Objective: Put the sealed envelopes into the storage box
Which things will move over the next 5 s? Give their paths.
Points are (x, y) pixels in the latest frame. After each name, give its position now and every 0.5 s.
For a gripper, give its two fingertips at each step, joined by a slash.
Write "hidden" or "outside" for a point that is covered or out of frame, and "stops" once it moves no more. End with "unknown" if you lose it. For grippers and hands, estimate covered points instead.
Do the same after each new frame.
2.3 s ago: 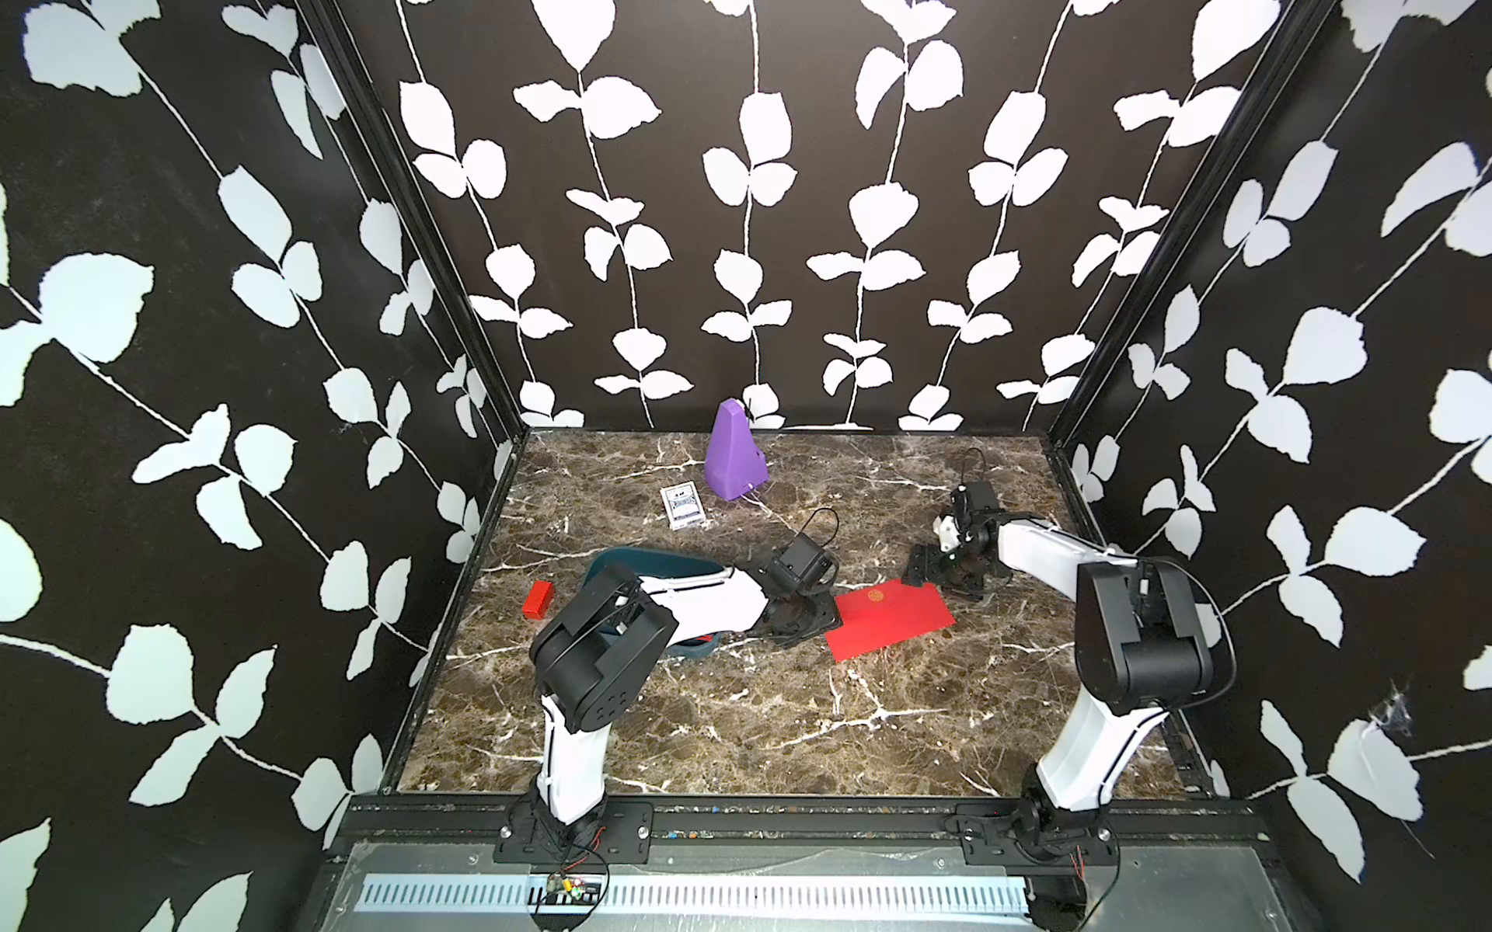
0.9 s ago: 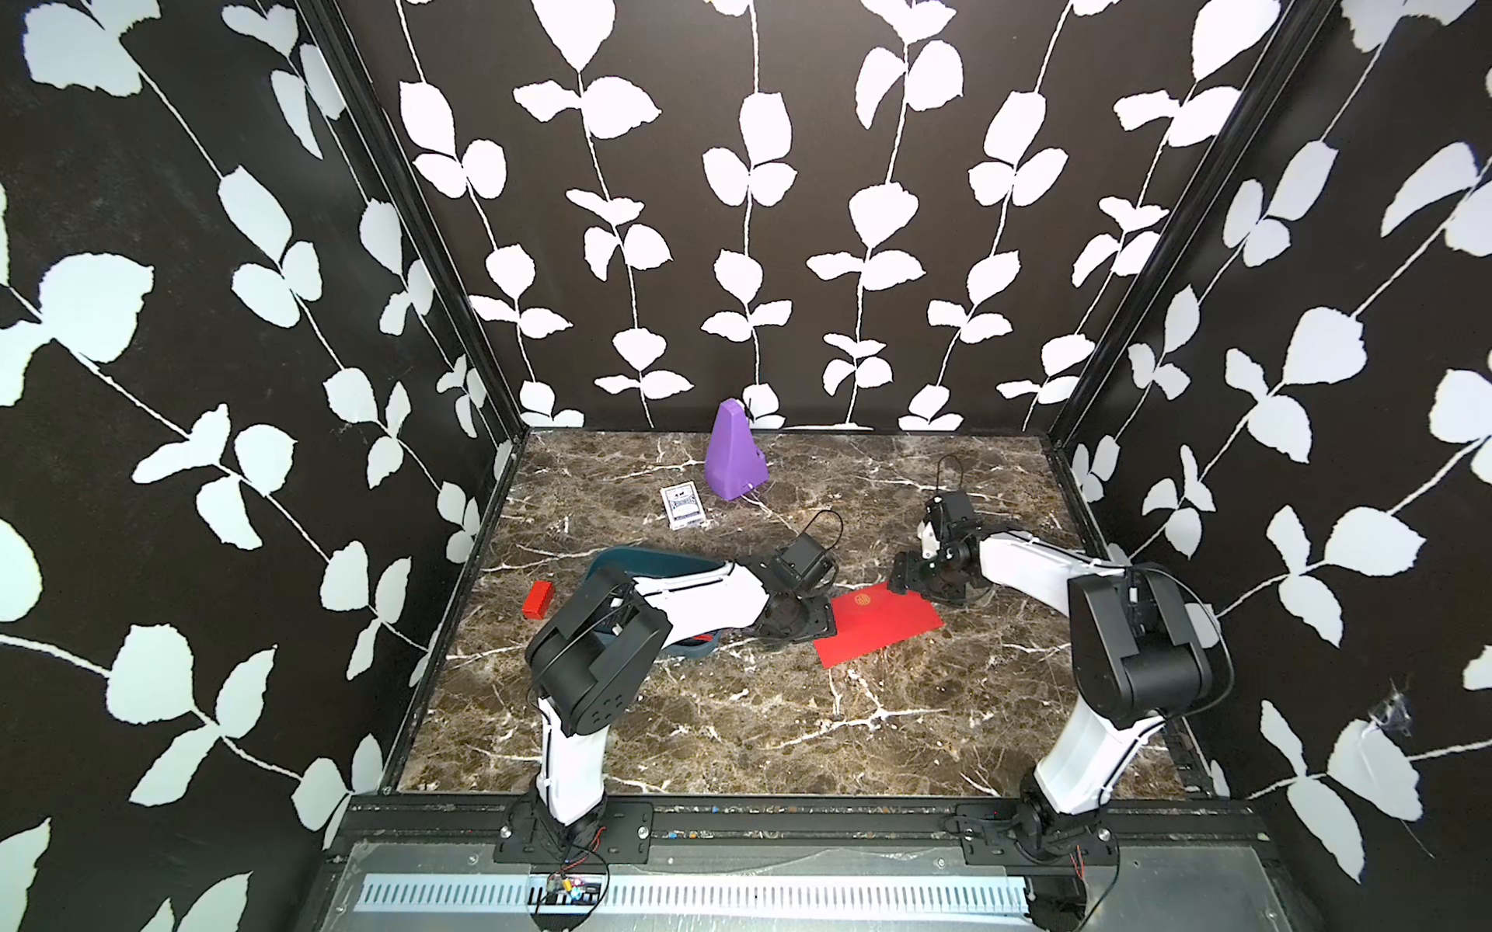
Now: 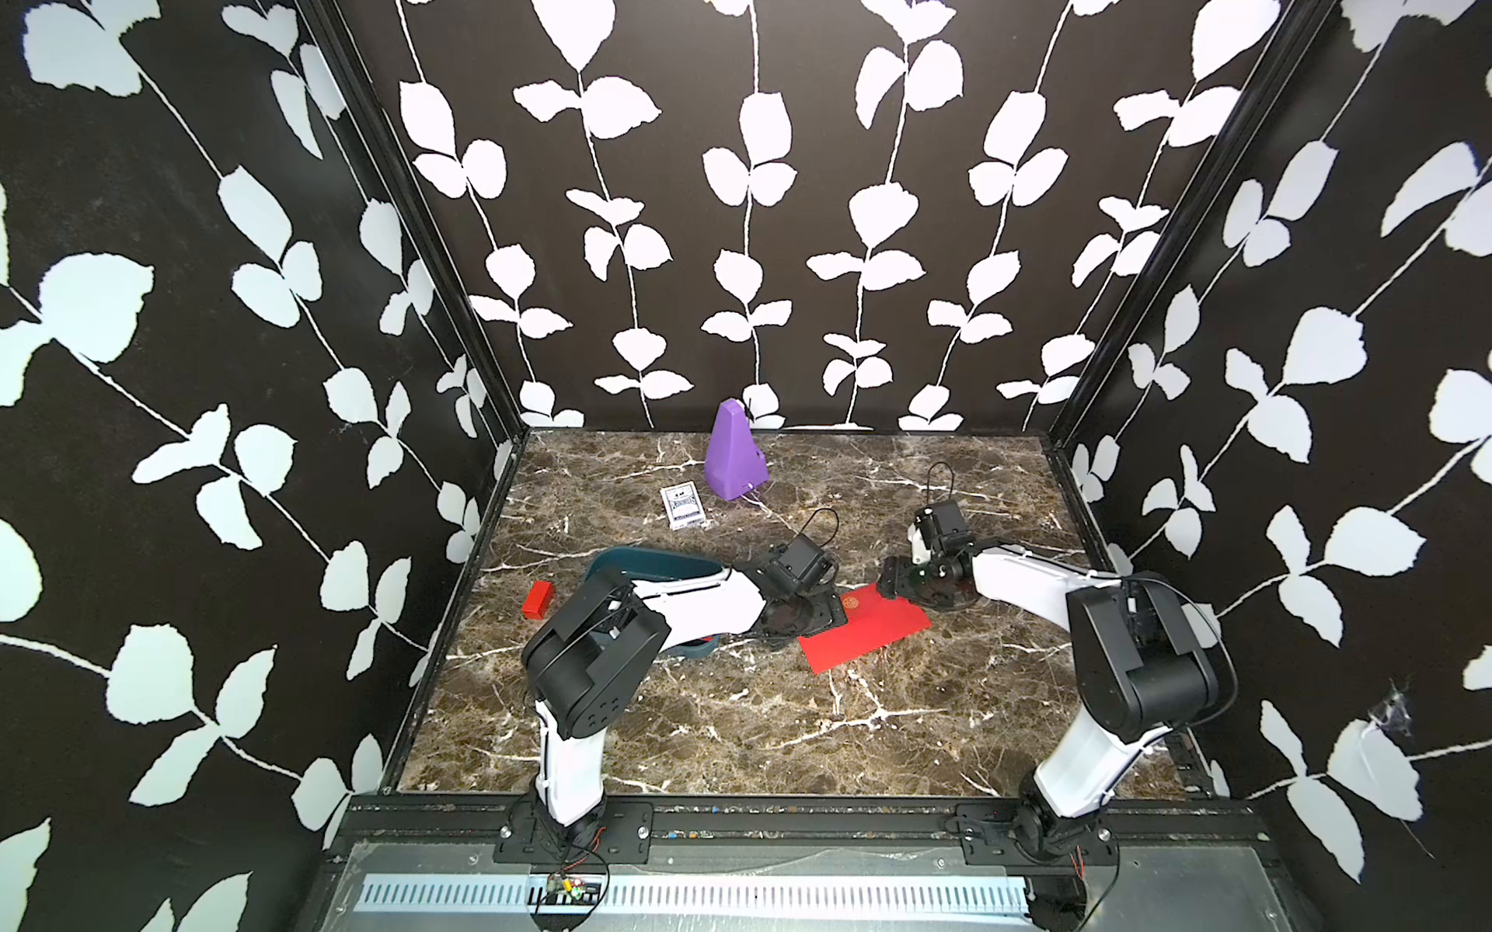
red envelope with gold seal: (860, 624) (863, 620) (860, 615) (849, 622) (838, 631) (827, 641) (825, 646) (824, 650) (825, 649) (836, 630) (853, 576)
left gripper: (846, 622)/(839, 606) (851, 617)/(844, 601) (858, 613)/(851, 596) (844, 625)/(843, 608) (826, 637)/(833, 621) (816, 643)/(825, 629) (816, 645)/(825, 631) (816, 644)/(825, 631) (814, 626)/(822, 610) (805, 539)/(805, 506) (807, 589)/(816, 545)
right gripper: (881, 594)/(884, 576) (879, 596)/(881, 578) (865, 594)/(867, 576) (865, 596)/(865, 580) (865, 601)/(862, 587) (848, 612)/(843, 600) (831, 609)/(826, 595) (835, 614)/(831, 601) (842, 619)/(838, 607) (855, 613)/(852, 604) (872, 580)/(872, 569)

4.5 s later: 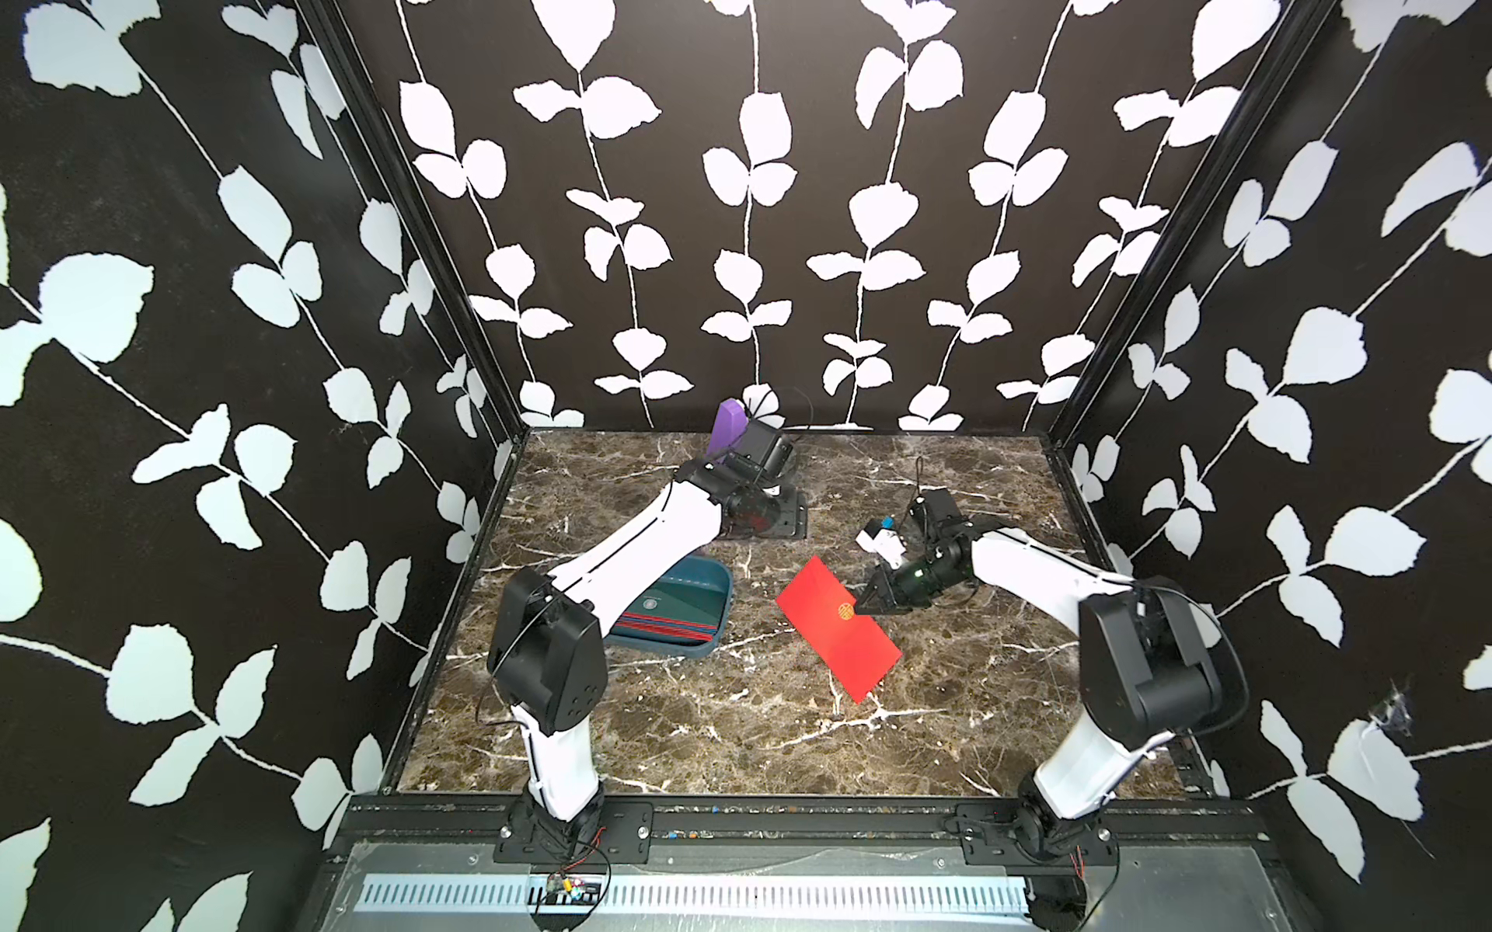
red envelope with gold seal: (837, 629) (854, 576) (865, 575) (871, 561) (865, 554) (864, 548) (849, 562) (834, 575) (824, 588) (826, 600) (829, 611)
left gripper: (804, 534)/(804, 499) (807, 594)/(817, 550) (815, 657)/(831, 624) (830, 650)/(844, 624) (837, 643)/(851, 615) (837, 640)/(852, 612) (806, 632)/(827, 606) (776, 624)/(802, 599) (754, 618)/(784, 595) stops
right gripper: (856, 613)/(853, 603) (873, 580)/(873, 568) (886, 573)/(883, 559) (881, 573)/(877, 557) (886, 571)/(881, 554) (883, 567)/(879, 550) (876, 573)/(875, 560) (870, 580)/(870, 569) (864, 589)/(867, 579) (862, 603)/(865, 592) (859, 617)/(863, 606)

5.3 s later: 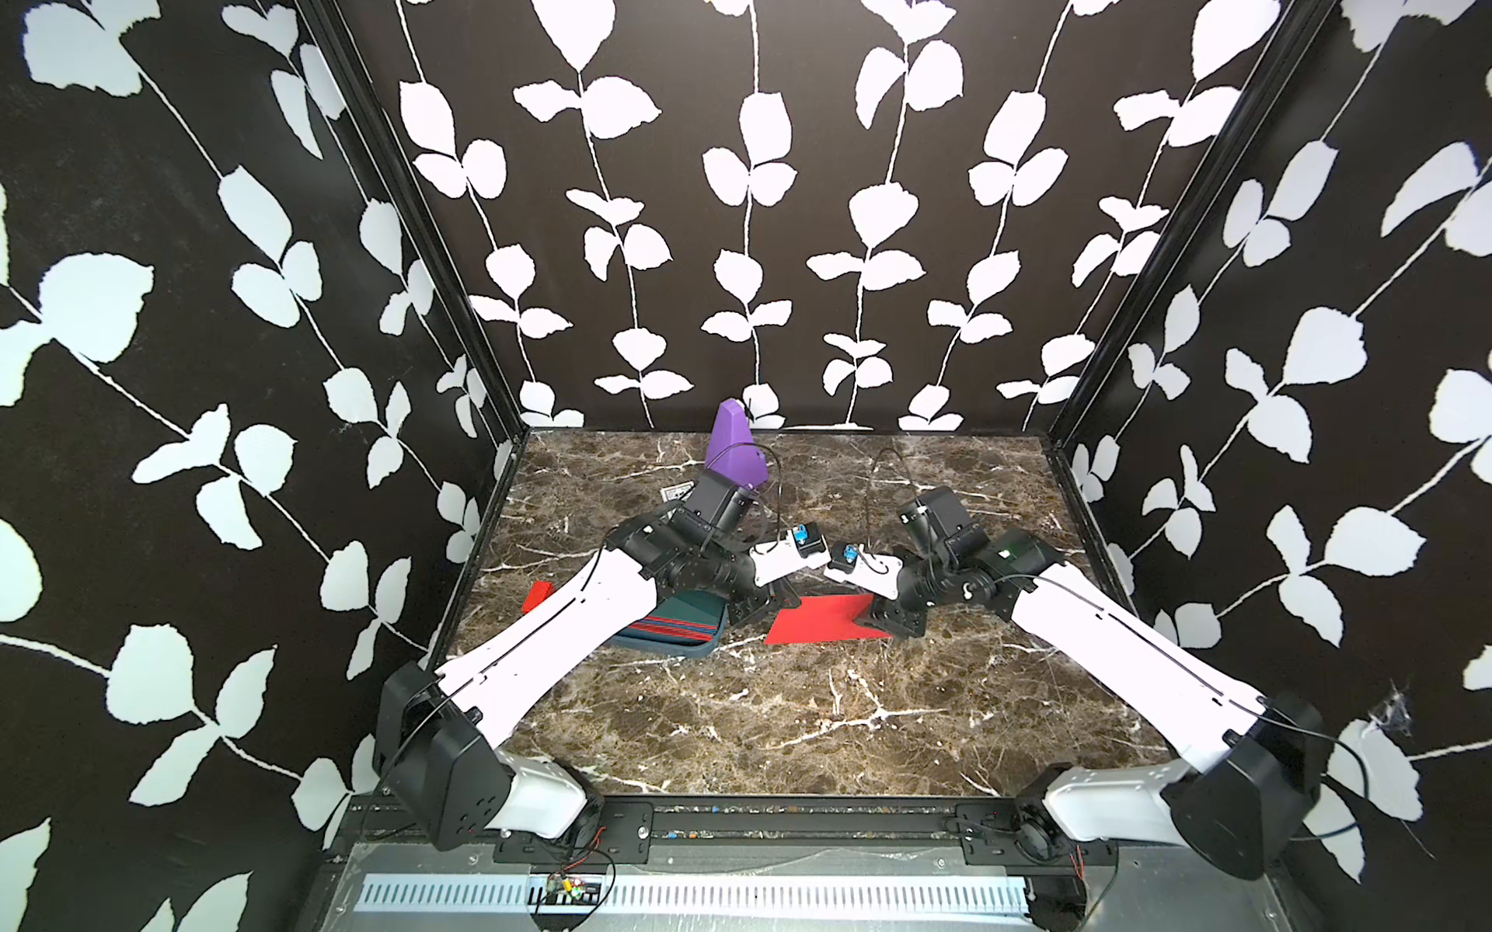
red envelope with gold seal: (830, 617) (833, 621) (847, 615) (797, 559) (677, 553) (651, 567) (652, 583) (650, 592) (646, 596) (649, 595) (659, 577)
left gripper: (762, 624)/(795, 601) (759, 624)/(793, 601) (742, 596)/(772, 575) (632, 546)/(642, 514) (558, 581)/(570, 559) (541, 597)/(555, 578) (536, 603)/(550, 585) (543, 605)/(557, 587) (557, 603)/(571, 587) (570, 588)/(584, 572) (586, 580)/(598, 563)
right gripper: (858, 624)/(863, 613) (858, 619)/(863, 608) (858, 610)/(863, 599) (815, 576)/(820, 563) (702, 580)/(705, 566) (670, 594)/(673, 580) (663, 607)/(667, 593) (656, 615)/(661, 601) (650, 620)/(655, 606) (724, 591)/(713, 568) (753, 589)/(738, 562)

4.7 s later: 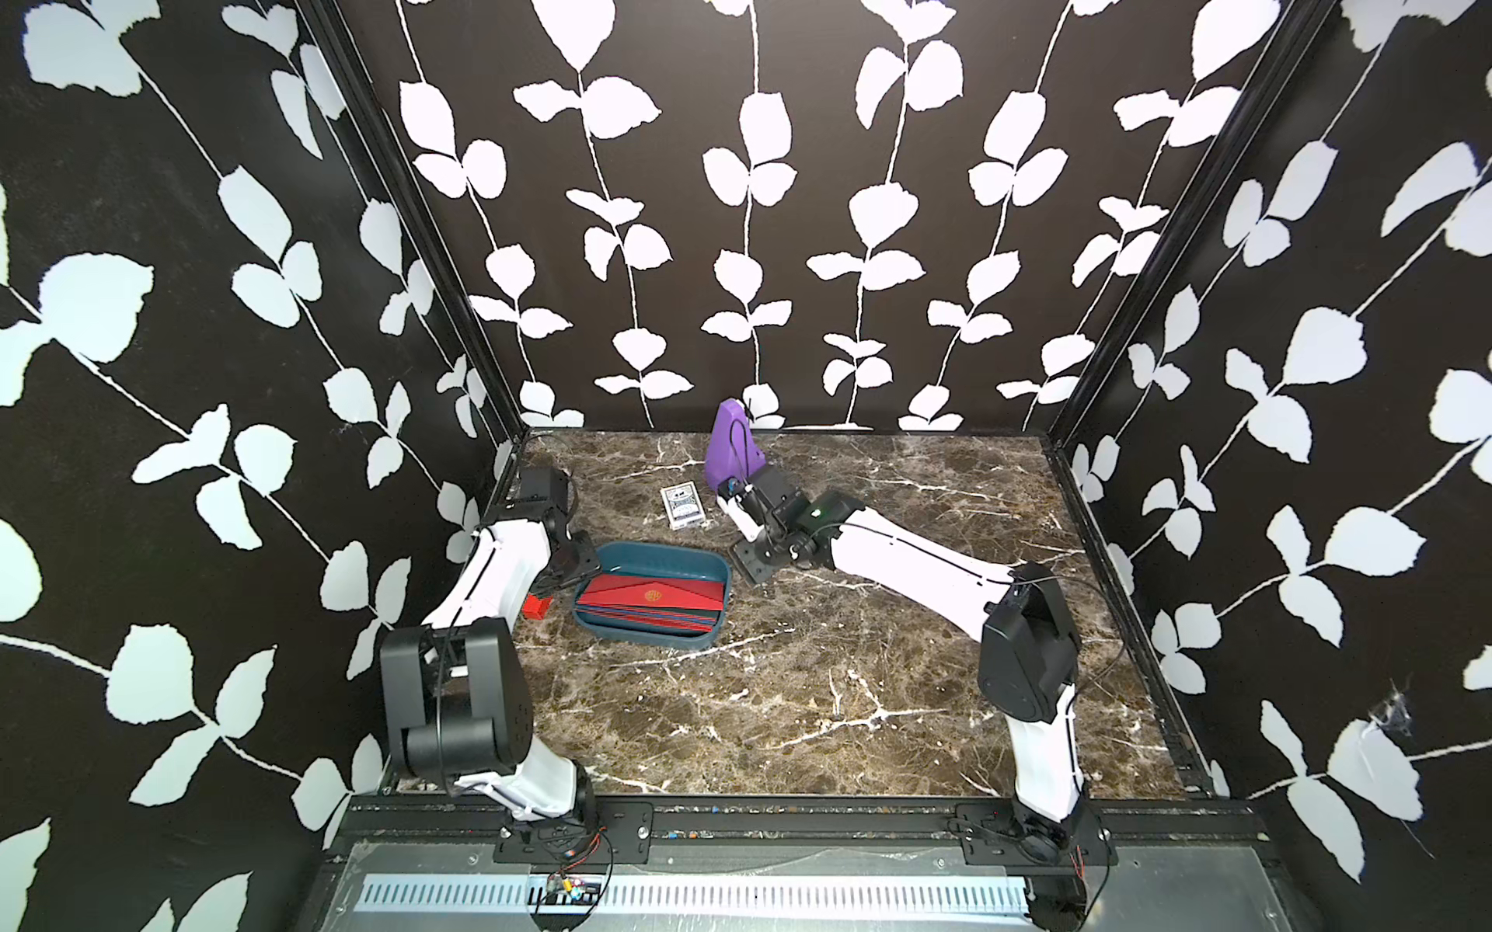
red envelope with gold seal: (650, 594) (665, 566) (712, 578) (750, 597) stops
teal storage box: (653, 592) (666, 570) (713, 580) (751, 595) stops
left gripper: (576, 582)/(590, 566) (592, 578)/(603, 561) (643, 585)/(650, 569) (683, 586)/(688, 569) (724, 603)/(735, 583) (738, 618)/(754, 600) (725, 620)/(741, 606) (726, 606)/(740, 586) (727, 592)/(739, 566) (703, 561)/(712, 529) (730, 559)/(753, 541)
right gripper: (753, 580)/(737, 552) (753, 595)/(738, 569) (778, 600)/(766, 574) (812, 617)/(800, 590) (847, 614)/(836, 582) (862, 603)/(852, 569) (860, 603)/(851, 569) (854, 605)/(846, 567) (849, 606)/(842, 566) (943, 577)/(944, 539) (940, 582)/(942, 543)

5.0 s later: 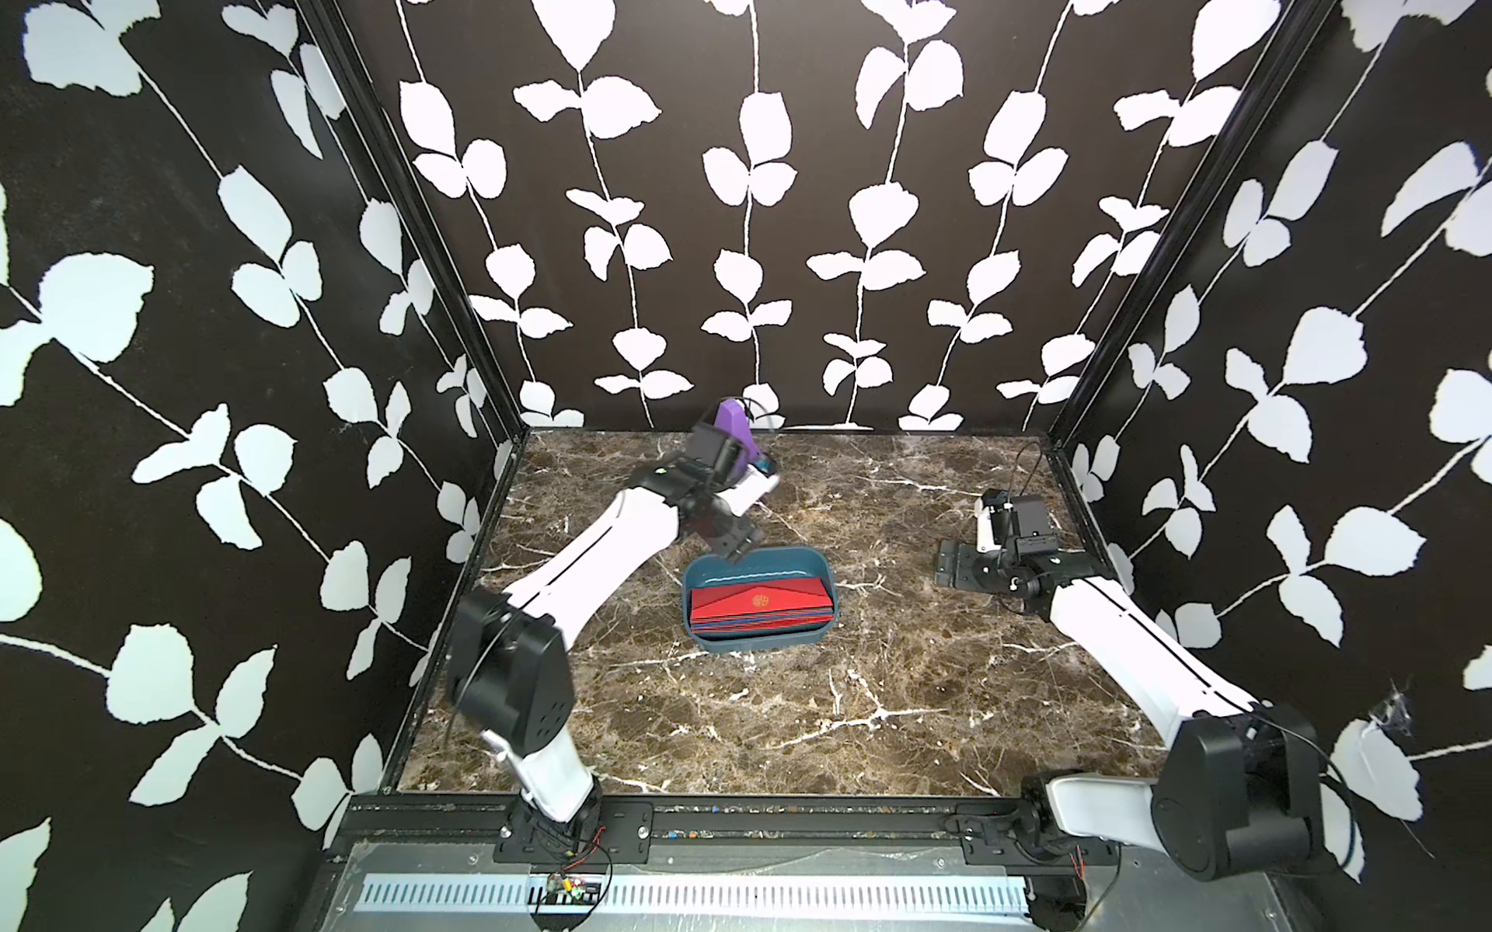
left gripper: (730, 559)/(753, 541) (741, 562)/(763, 547) (753, 565)/(772, 554) (759, 575)/(775, 562) (739, 594)/(752, 580) (743, 610)/(756, 595) (772, 622)/(788, 604) (802, 634)/(820, 614) (825, 636)/(842, 617) (837, 622)/(854, 607) (845, 602)/(864, 589)
right gripper: (940, 582)/(942, 543) (927, 585)/(927, 546) (914, 588)/(913, 549) (908, 585)/(907, 544) (901, 585)/(901, 542) (901, 587)/(902, 542) (908, 586)/(909, 542) (914, 585)/(916, 541) (923, 588)/(925, 542) stops

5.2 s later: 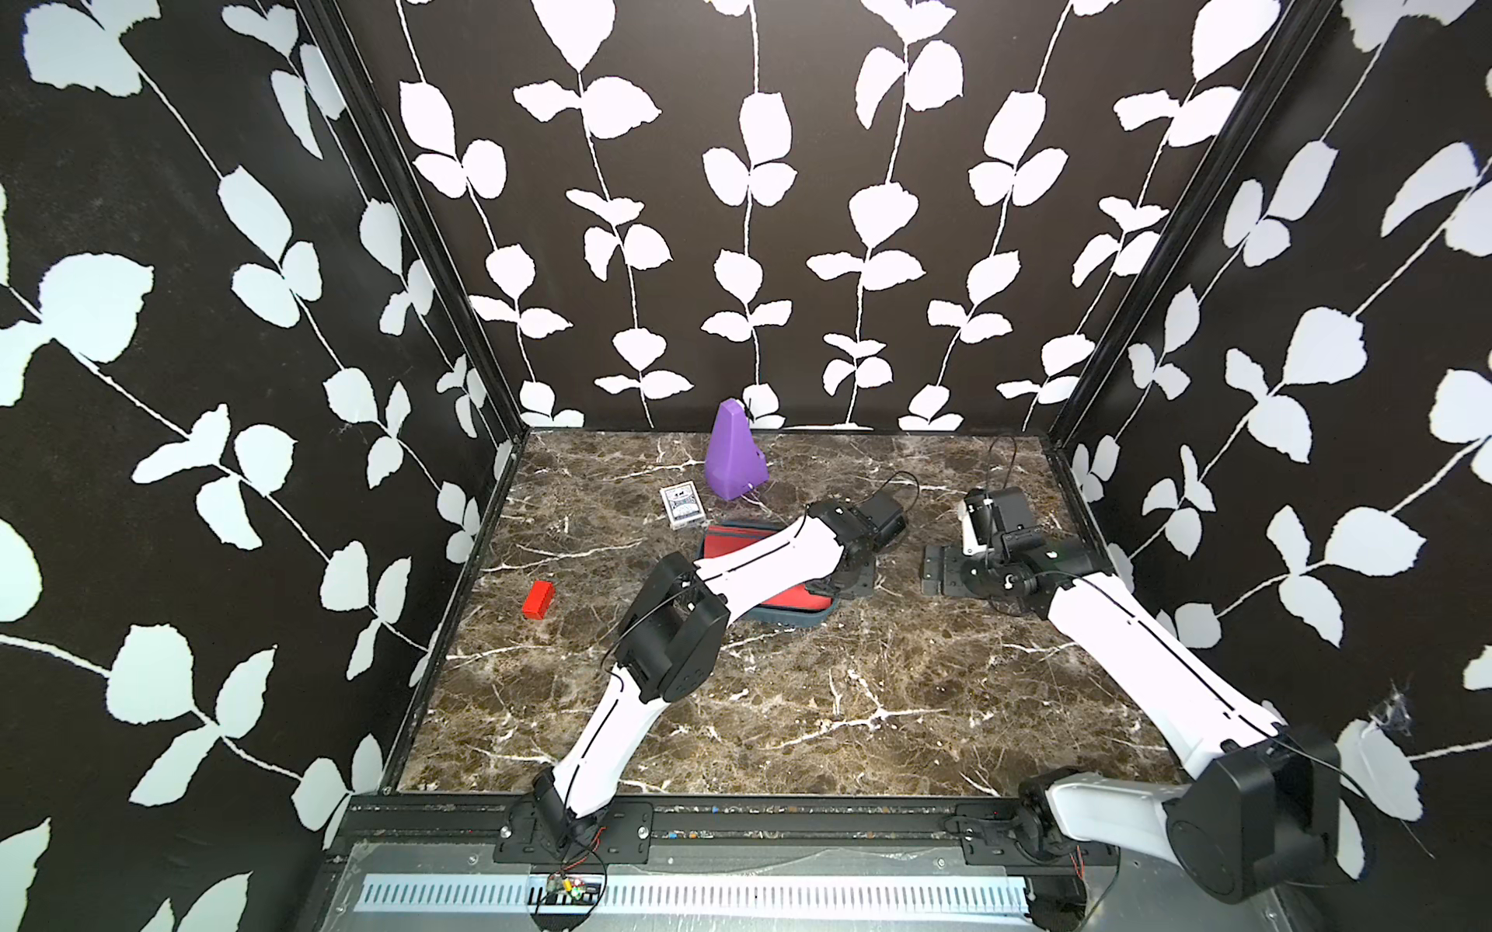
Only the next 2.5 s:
left gripper: (849, 594)/(867, 582) (853, 587)/(874, 576) (844, 580)/(858, 543) (714, 587)/(720, 556) (639, 595)/(639, 567) (643, 599)/(643, 571)
right gripper: (923, 592)/(925, 545) (923, 592)/(925, 548) (932, 587)/(932, 541) (953, 592)/(953, 554) (962, 596)/(962, 563) (958, 599)/(958, 566)

